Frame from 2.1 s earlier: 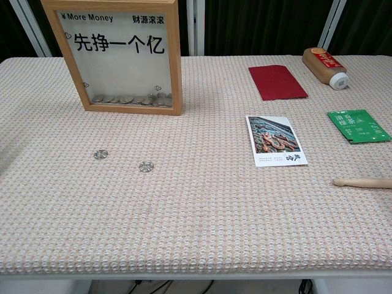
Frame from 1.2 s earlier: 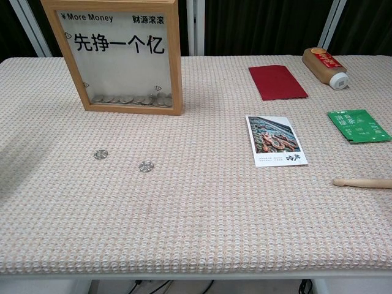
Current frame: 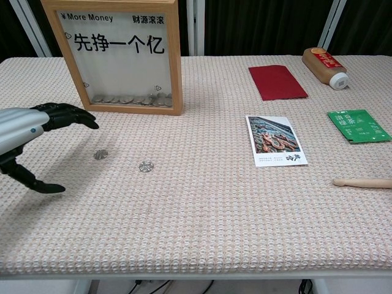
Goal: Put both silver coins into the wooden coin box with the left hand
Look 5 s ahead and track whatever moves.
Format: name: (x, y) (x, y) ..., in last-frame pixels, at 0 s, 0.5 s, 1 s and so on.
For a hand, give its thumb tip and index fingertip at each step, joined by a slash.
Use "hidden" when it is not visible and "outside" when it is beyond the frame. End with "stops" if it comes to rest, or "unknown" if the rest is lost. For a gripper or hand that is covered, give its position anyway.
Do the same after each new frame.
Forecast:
silver coin: (101, 154) (101, 154) (101, 154) (101, 154) (101, 154) (101, 155) (102, 154) (102, 154) (103, 155) (103, 151) (90, 141)
left robot hand: (64, 189)/(98, 127) (79, 176)/(100, 135) (90, 171)/(103, 142) (95, 166)/(106, 147) (94, 165)/(103, 149) (94, 163)/(104, 151) (97, 159)/(105, 152) (101, 158)/(106, 150) (104, 158)/(107, 145) (103, 152)/(103, 147) (91, 142)/(90, 138)

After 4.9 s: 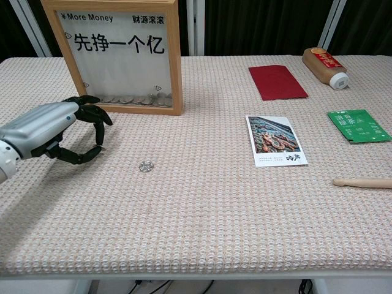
silver coin: (100, 148) (62, 123) hidden hidden hidden hidden (132, 99) stops
left robot hand: (100, 148)/(99, 145) (62, 124)/(61, 119) outside outside outside outside outside outside (33, 99)/(53, 76) (103, 161)/(123, 134) (128, 175)/(145, 154)

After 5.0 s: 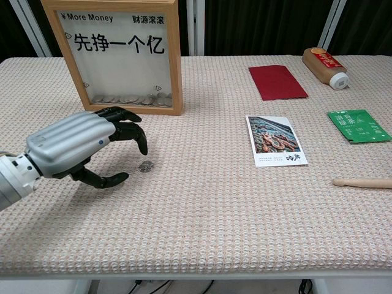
left robot hand: (128, 175)/(145, 154) (133, 178)/(149, 159) (135, 176)/(145, 162) (137, 175)/(146, 165) (138, 174)/(150, 164) (139, 173)/(152, 166) (142, 170)/(154, 165) (146, 167)/(155, 164) (149, 167)/(153, 164) (149, 169)/(152, 163) (150, 169)/(150, 164)

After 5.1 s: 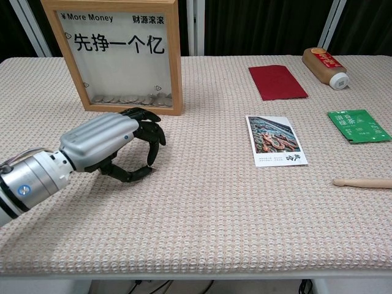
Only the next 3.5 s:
silver coin: (132, 99) (132, 99) hidden (132, 99) (132, 99) (132, 99) (133, 97) (138, 88)
silver coin: (150, 167) (148, 160) hidden hidden hidden hidden hidden (110, 99)
robot's left hand: (156, 156) (154, 150) (91, 80) outside outside outside outside outside

